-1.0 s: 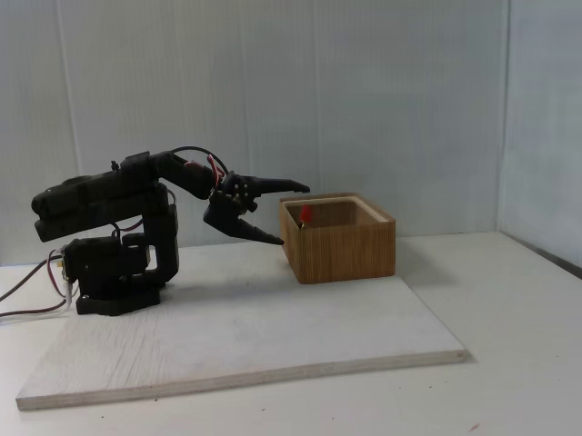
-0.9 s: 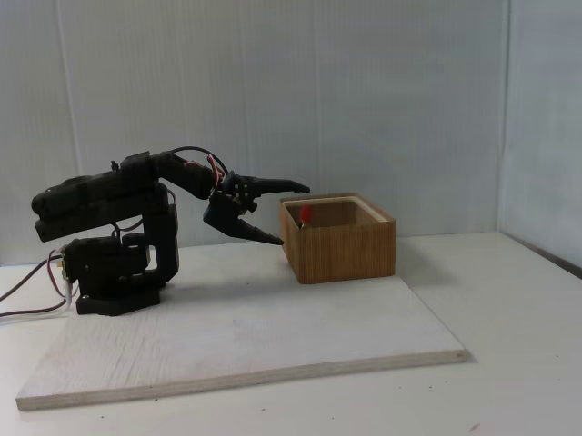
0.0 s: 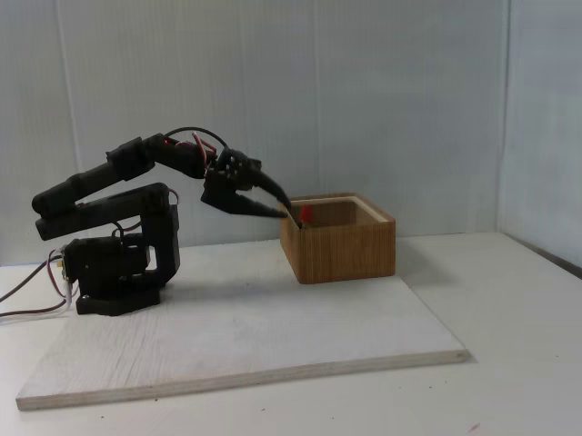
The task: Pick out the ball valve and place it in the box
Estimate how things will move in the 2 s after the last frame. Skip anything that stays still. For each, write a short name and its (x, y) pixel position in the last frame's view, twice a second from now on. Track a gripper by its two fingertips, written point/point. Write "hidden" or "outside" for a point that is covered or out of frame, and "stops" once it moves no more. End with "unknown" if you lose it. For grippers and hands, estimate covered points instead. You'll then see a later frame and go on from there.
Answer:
gripper: (289, 217)/(290, 216) (261, 255)/(261, 255) (258, 272)/(258, 272) (254, 276)/(254, 276) (254, 276)/(254, 276)

